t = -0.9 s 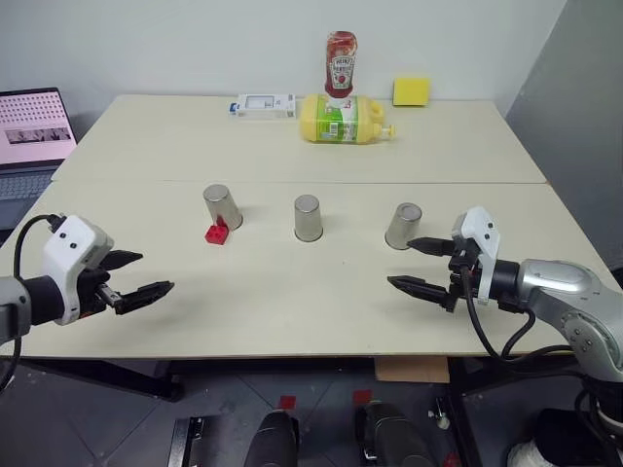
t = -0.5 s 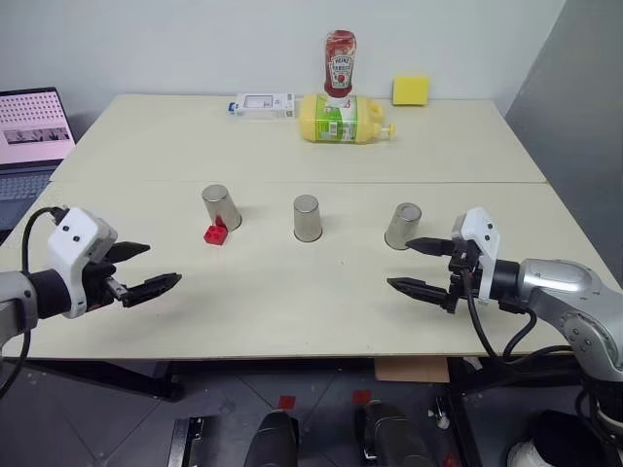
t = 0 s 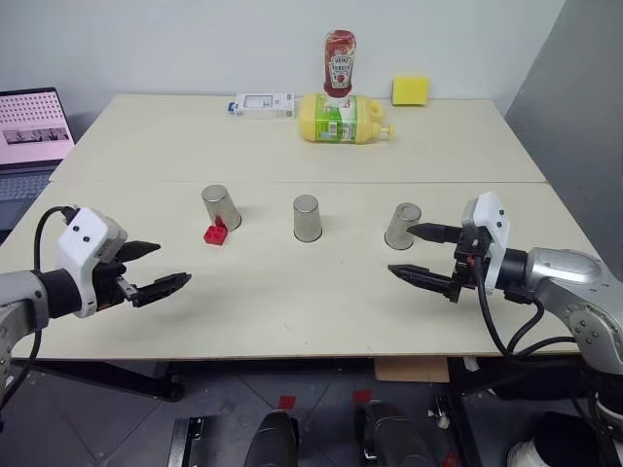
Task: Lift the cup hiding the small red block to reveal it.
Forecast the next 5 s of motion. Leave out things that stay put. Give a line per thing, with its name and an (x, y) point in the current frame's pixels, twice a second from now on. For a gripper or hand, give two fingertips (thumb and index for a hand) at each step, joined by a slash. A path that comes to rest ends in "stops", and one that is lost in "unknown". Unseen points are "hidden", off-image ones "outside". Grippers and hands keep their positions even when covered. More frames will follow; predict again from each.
metal cup: (222, 207) (222, 207) (216, 199) (210, 192) (213, 220) (253, 219) (293, 219) (301, 219) (301, 219) (301, 219) (293, 206)
metal cup: (308, 218) (308, 218) (308, 218) (308, 218) (298, 218) (252, 217) (206, 217) (197, 217) stops
small red block: (216, 234) (216, 234) (216, 234) (216, 234) hidden hidden hidden hidden hidden hidden (296, 229)
left gripper: (161, 246)/(192, 275) (168, 239)/(199, 268) (171, 236)/(201, 264) (174, 232)/(203, 260) (177, 228)/(207, 256) (184, 224)/(213, 253) (191, 221)/(220, 251) (187, 227)/(213, 258) (185, 227)/(211, 258) (188, 225)/(214, 257) (191, 223)/(217, 256)
right gripper: (406, 230)/(387, 267) (404, 231)/(386, 269) (402, 231)/(385, 270) (401, 232)/(383, 271) (398, 232)/(381, 270) (391, 227)/(373, 263) (385, 222)/(365, 256) (334, 198)/(309, 228) (308, 188)/(286, 212) (298, 199)/(282, 222) (296, 188)/(276, 207)
hand on the right: outside outside outside outside (361, 154)/(345, 158) (436, 148)/(425, 152) (511, 142)/(505, 147) outside outside outside outside

